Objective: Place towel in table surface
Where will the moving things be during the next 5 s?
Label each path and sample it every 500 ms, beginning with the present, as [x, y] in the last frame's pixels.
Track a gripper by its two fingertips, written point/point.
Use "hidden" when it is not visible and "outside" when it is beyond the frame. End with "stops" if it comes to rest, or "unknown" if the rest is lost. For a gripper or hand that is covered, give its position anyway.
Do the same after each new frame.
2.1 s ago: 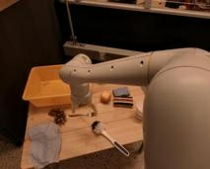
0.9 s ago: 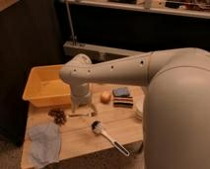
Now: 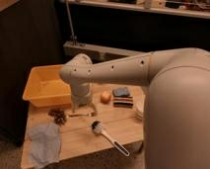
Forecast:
robot's right gripper: [74, 110]/[94, 108] [63, 103]/[84, 102] [52, 100]/[71, 99] [50, 111]/[71, 108] [49, 117]/[69, 112] [40, 123]/[60, 115] [40, 122]/[60, 114] [30, 132]/[51, 120] [30, 133]/[50, 121] [29, 138]/[48, 125] [29, 140]/[47, 128]

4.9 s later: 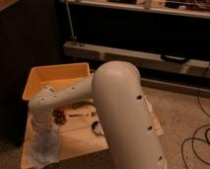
gray towel: [45, 145] [45, 147] [43, 149] [42, 151] [41, 148] [41, 135] [37, 120] [36, 120] [36, 129] [37, 137] [37, 148]
robot's right gripper: [29, 140]/[48, 128] [30, 144]/[48, 130] [34, 147]/[48, 136] [40, 142]/[42, 141] [38, 137]/[40, 136] [37, 126]/[39, 125] [34, 111]/[36, 110] [31, 101]/[33, 100] [34, 111]/[36, 110] [33, 127]/[35, 126] [33, 138]/[34, 137]

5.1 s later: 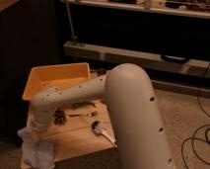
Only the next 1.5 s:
robot's right gripper: [34, 139]/[35, 138] [37, 142]/[43, 139] [29, 146]/[49, 136] [28, 144]/[52, 134]

